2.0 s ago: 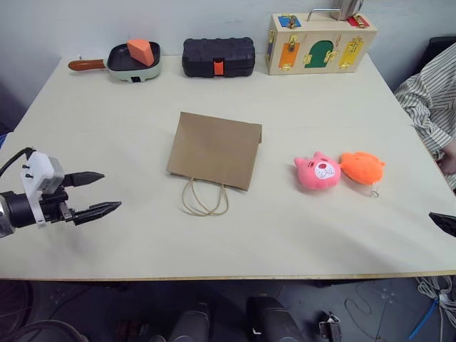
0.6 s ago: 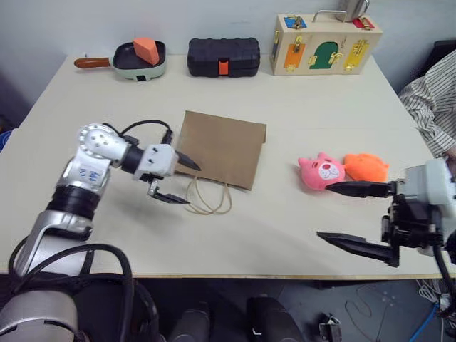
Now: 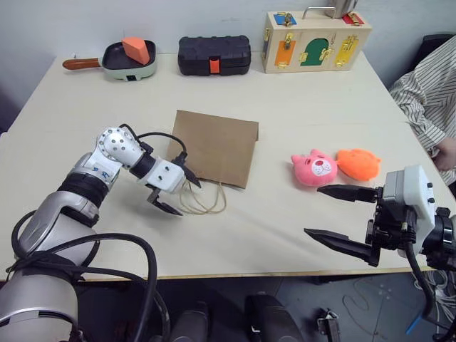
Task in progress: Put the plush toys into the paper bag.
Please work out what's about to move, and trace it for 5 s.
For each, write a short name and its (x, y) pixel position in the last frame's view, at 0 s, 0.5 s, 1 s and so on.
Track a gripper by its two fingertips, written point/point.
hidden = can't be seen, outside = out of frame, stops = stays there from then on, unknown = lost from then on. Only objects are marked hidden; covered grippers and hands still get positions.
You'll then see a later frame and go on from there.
brown paper bag: (212, 149) (213, 159) (214, 169) (215, 177) (215, 177) (215, 177) (220, 173) (229, 168) (233, 164) (229, 164) (227, 163)
orange plush fish: (359, 165) (359, 165) (359, 165) (359, 165) (359, 165) (359, 165) (359, 164) (358, 164) (356, 164) (349, 162) (347, 161)
left gripper: (201, 187)/(183, 215) (205, 206)/(191, 228) (209, 225)/(199, 240) (214, 232)/(204, 249) (212, 231)/(205, 242) (209, 231)/(206, 235) (220, 218)/(219, 221) (237, 197)/(236, 200) (247, 179)/(247, 182) (251, 143)/(251, 147) (252, 137)/(252, 140)
right gripper: (317, 189)/(304, 229) (313, 195)/(303, 238) (309, 202)/(303, 246) (305, 207)/(300, 254) (304, 207)/(298, 253) (303, 207)/(297, 251) (287, 205)/(282, 237) (260, 201)/(258, 215) (239, 194)/(238, 197) (237, 188)/(236, 191) (250, 182)/(246, 188)

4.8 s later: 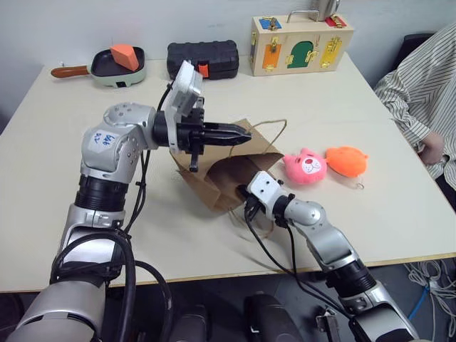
brown paper bag: (227, 164) (228, 163) (230, 161) (228, 161) (220, 160) (213, 159) (204, 165) (203, 165) (204, 169) (207, 176) (207, 177)
pink plush bear: (305, 167) (308, 166) (311, 166) (305, 167) (287, 173) (268, 178) (252, 180) (230, 180) (221, 184) (219, 191) (220, 191)
left gripper: (252, 134)/(251, 138) (253, 141)/(253, 144) (254, 148)/(254, 151) (256, 151)/(256, 155) (258, 151)/(258, 155) (260, 151)/(259, 155) (260, 156)/(260, 160) (264, 160)/(263, 163) (263, 163)/(262, 167) (259, 167)/(259, 170) (258, 167)/(257, 171)
right gripper: (237, 186)/(236, 189) (270, 176)/(261, 186) (302, 166)/(287, 183) (302, 170)/(294, 180) (281, 173)/(275, 183) (260, 177)/(257, 186) (243, 178)/(241, 186) (221, 176)/(221, 184) (235, 168)/(230, 188) (274, 156)/(259, 194) (312, 152)/(297, 175)

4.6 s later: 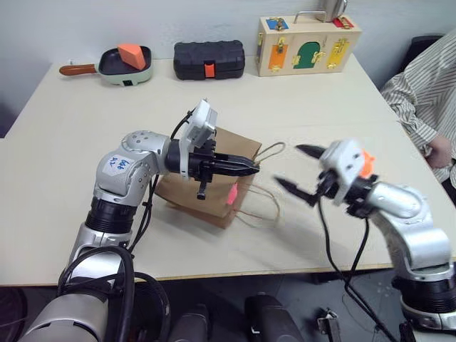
brown paper bag: (207, 177) (207, 177) (207, 177) (206, 177) (205, 176) (200, 170) (199, 173) (196, 177) (192, 180) (200, 180) (207, 180)
orange plush fish: (353, 163) (352, 162) (351, 161) (315, 169) (252, 187) (229, 186) (225, 182) (220, 182) (218, 183) (228, 182) (237, 181)
left gripper: (260, 167)/(259, 170) (258, 168)/(257, 171) (255, 169)/(255, 171) (254, 167)/(253, 171) (255, 165)/(254, 168) (249, 160)/(248, 163) (256, 165)/(255, 168) (258, 165)/(258, 169) (258, 166)/(257, 170) (258, 168)/(257, 172) (258, 171)/(257, 173)
right gripper: (295, 146)/(274, 177) (316, 153)/(303, 175) (338, 160)/(332, 172) (317, 171)/(314, 177) (260, 180)/(256, 190) (226, 181)/(224, 194) (215, 178)/(214, 192) (210, 174)/(209, 189) (214, 176)/(212, 193) (245, 183)/(240, 208) (275, 191)/(269, 224)

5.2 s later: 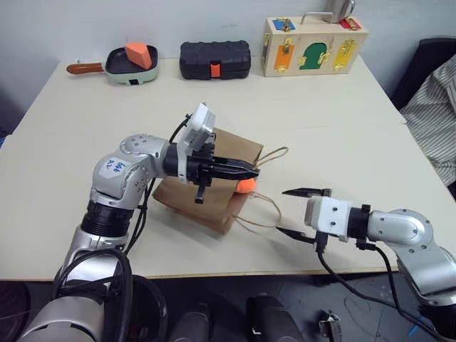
brown paper bag: (208, 180) (218, 174) (227, 169) (248, 167) (245, 170) (245, 170) (243, 169) (238, 168) (239, 168) (243, 169) (259, 207)
pink plush bear: hidden hidden hidden (252, 173) (248, 175) (248, 175) (244, 174) (234, 173) (232, 170) (237, 167) (252, 204)
orange plush fish: (238, 181) (245, 167) (251, 154) (257, 141) (253, 143) (251, 144) (248, 144) (241, 145) (243, 146) (251, 146) (281, 196)
left gripper: (260, 170)/(259, 174) (264, 155)/(263, 159) (268, 141)/(267, 144) (263, 131)/(263, 135) (239, 133)/(241, 146) (210, 138)/(214, 169) (205, 167)/(212, 200) (209, 175)/(223, 206) (213, 177)/(225, 197) (218, 185)/(221, 187) (216, 205)/(217, 209)
right gripper: (281, 192)/(276, 227) (291, 177)/(288, 199) (300, 162)/(299, 170) (307, 138)/(307, 142) (295, 142)/(290, 162) (309, 151)/(301, 183) (275, 189)/(273, 199) (243, 198)/(243, 201) (258, 197)/(258, 199) (292, 192)/(292, 195) (309, 199)/(310, 203)

